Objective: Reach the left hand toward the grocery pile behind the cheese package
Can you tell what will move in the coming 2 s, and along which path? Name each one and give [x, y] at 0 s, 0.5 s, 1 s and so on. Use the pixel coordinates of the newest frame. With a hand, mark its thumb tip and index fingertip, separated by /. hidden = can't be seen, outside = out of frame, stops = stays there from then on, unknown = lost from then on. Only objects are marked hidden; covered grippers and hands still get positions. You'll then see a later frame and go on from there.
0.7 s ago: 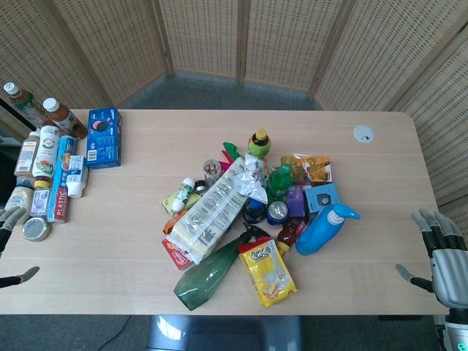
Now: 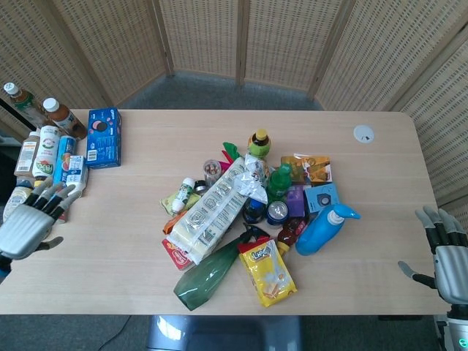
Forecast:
left robot hand: [62, 239]/[80, 193] [145, 197]/[162, 182] [178, 204]/[193, 189] [187, 205]/[199, 192] [185, 205]/[192, 197]
right robot hand: [399, 263]/[417, 211] [404, 260]/[423, 208] [407, 255]/[427, 205] stops

